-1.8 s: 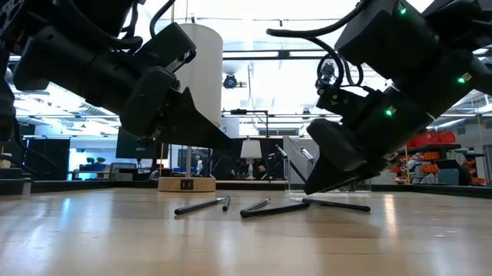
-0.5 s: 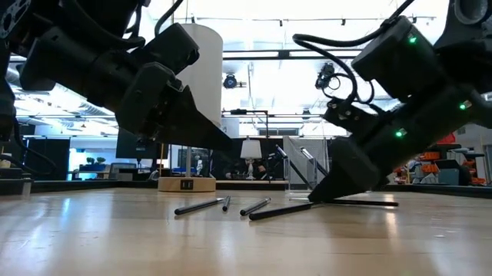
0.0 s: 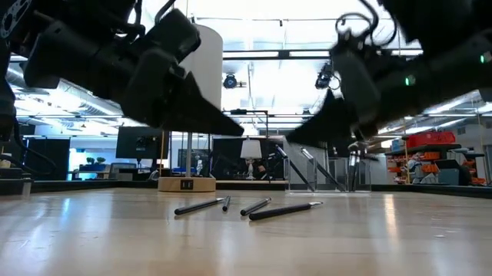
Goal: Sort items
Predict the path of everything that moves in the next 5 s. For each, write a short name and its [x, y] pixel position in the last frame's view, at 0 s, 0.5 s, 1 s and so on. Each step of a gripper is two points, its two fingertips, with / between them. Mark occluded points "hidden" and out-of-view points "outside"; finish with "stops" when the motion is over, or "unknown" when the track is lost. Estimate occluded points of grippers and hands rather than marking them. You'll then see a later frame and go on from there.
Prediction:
black makeup brush with silver ferrule: [327, 148] [304, 51] [306, 48] [302, 90] [298, 132] [300, 145] [306, 153] [308, 132] [304, 104] [306, 125] [306, 135]
robot's left gripper: [240, 129]/[243, 130] [264, 46]/[263, 34] [265, 19]/[262, 5] [264, 12]/[264, 11] [262, 85]/[262, 84] [267, 101]/[268, 100] [268, 99]/[268, 98] [256, 103]/[258, 96] [254, 108]/[257, 102] stops
robot's right gripper: [288, 138]/[288, 138] [274, 26]/[273, 27] [275, 23]/[274, 25] [275, 26]/[274, 28] [317, 115]/[315, 122] [280, 129]/[285, 124] [271, 126]/[272, 126] [297, 111]/[297, 111] [291, 92]/[292, 93] [303, 122]/[303, 122] [293, 113]/[294, 113]

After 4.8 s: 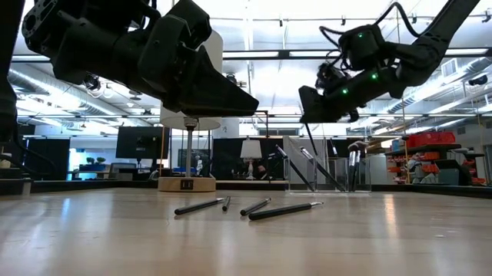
black makeup brush with silver ferrule: [308, 129] [303, 145] [298, 159] [298, 168] stops
black makeup brush with silver ferrule: [199, 206] [199, 206] [199, 206] [199, 206] [199, 206] [199, 206] [199, 206] [195, 205] [177, 202] stops
black makeup brush with silver ferrule: [227, 203] [227, 203] [227, 203] [227, 203] [227, 203] [227, 203] [227, 203] [229, 203] [238, 203] stops
black makeup brush with silver ferrule: [255, 206] [255, 206] [255, 206] [255, 206] [255, 206] [255, 206] [255, 206] [256, 206] [259, 206] [268, 208] [271, 208]
robot's left gripper: [255, 109]/[257, 103] [256, 111]/[259, 105] [256, 111]/[259, 105] [256, 111]/[259, 105] [256, 111]/[259, 105] [253, 119]/[256, 114] [207, 176]/[213, 176] [209, 191]/[218, 192] [194, 214]/[199, 218] [188, 219]/[191, 222] [189, 213]/[193, 217]
robot's right gripper: [300, 120]/[301, 120] [284, 127]/[284, 127] [288, 149]/[289, 149] [287, 149]/[291, 150] [277, 95]/[281, 97] [290, 121]/[293, 128] [295, 155]/[306, 166] [293, 151]/[302, 159] [292, 150]/[301, 158] stops

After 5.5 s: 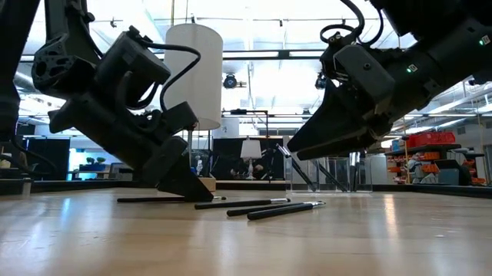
black makeup brush with silver ferrule: [171, 199] [168, 196] [164, 193] [184, 156] hidden [247, 196] [237, 196] [234, 195] [234, 195] [226, 198] [231, 195]
robot's left gripper: [193, 216]/[194, 218] [195, 216]/[196, 216] [198, 197]/[198, 197] [227, 160]/[227, 159] [253, 65]/[253, 65] [238, 139]/[239, 138] [223, 181]/[232, 181] [222, 209]/[225, 211] [222, 215]/[222, 215] [220, 203]/[220, 203] [225, 196]/[225, 195]
robot's right gripper: [291, 147]/[300, 156] [301, 125]/[304, 137] [301, 125]/[304, 137] [298, 131]/[303, 141] [252, 143]/[264, 151] [280, 114]/[287, 124] [287, 108]/[294, 118] [288, 108]/[293, 118] [296, 113]/[300, 122] [286, 131]/[292, 134] [279, 141]/[284, 143]

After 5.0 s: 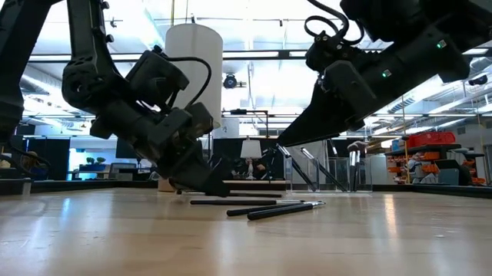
black makeup brush with silver ferrule: [231, 195] [239, 177] [242, 171] [261, 143] [291, 97] [269, 9] hidden [258, 30] [253, 90] stops
robot's left gripper: [225, 196]/[225, 195] [235, 176]/[235, 175] [240, 170]/[240, 169] [248, 157]/[247, 152] [242, 89]/[237, 75] [257, 2]/outside outside [271, 30]/[271, 28] [268, 95]/[269, 95] stops
robot's right gripper: [279, 141]/[284, 143] [281, 171]/[283, 166] [272, 170]/[274, 169] [274, 170]/[274, 170] [305, 104]/[305, 104] outside outside [276, 76]/[277, 80] [283, 54]/[288, 66] [243, 53]/[249, 60] [247, 58]/[247, 59]

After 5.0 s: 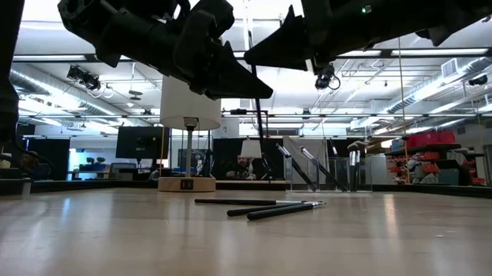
black makeup brush with silver ferrule: [256, 91] [302, 47] [314, 97] [318, 132] [313, 144] [307, 157] [304, 164] stops
robot's left gripper: [269, 93]/[270, 92] [243, 124]/[243, 124] [225, 124]/[226, 119] [223, 123]/[224, 117] [224, 122]/[225, 116] [224, 122]/[225, 116] [224, 122]/[224, 116] [208, 137]/[198, 134] [216, 168]/[208, 168] [247, 203]/[242, 207] [255, 224]/[253, 227]
robot's right gripper: [247, 58]/[247, 59] [293, 24]/[294, 24] [296, 71]/[297, 71] [316, 124]/[316, 124] [309, 155]/[310, 155] [309, 158]/[313, 158] [303, 110]/[310, 113] [326, 78]/[320, 89] [346, 87]/[336, 97] outside/[396, 7] outside

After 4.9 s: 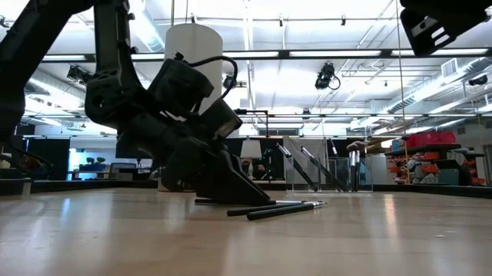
black makeup brush with silver ferrule: [250, 202] [250, 201] [253, 168] [257, 127] [261, 86] [280, 80] [302, 83] [325, 87] [321, 111] [311, 141] [308, 158]
robot's left gripper: [257, 221]/[254, 225] [251, 227]/[251, 227] [262, 172]/[261, 171] [277, 95]/[277, 94] [285, 67]/[284, 65] [285, 67]/[284, 65] [283, 91]/[280, 82] [259, 152]/[261, 150] [262, 148]/[264, 145] stops
robot's right gripper: outside outside [399, 59]/[390, 70] [338, 133]/[339, 141] [290, 64]/[294, 72] [290, 61]/[290, 62] [313, 79]/[313, 79] [346, 70]/[346, 70] [313, 104]/[313, 104] [308, 129]/[308, 129] [307, 142]/[308, 142]

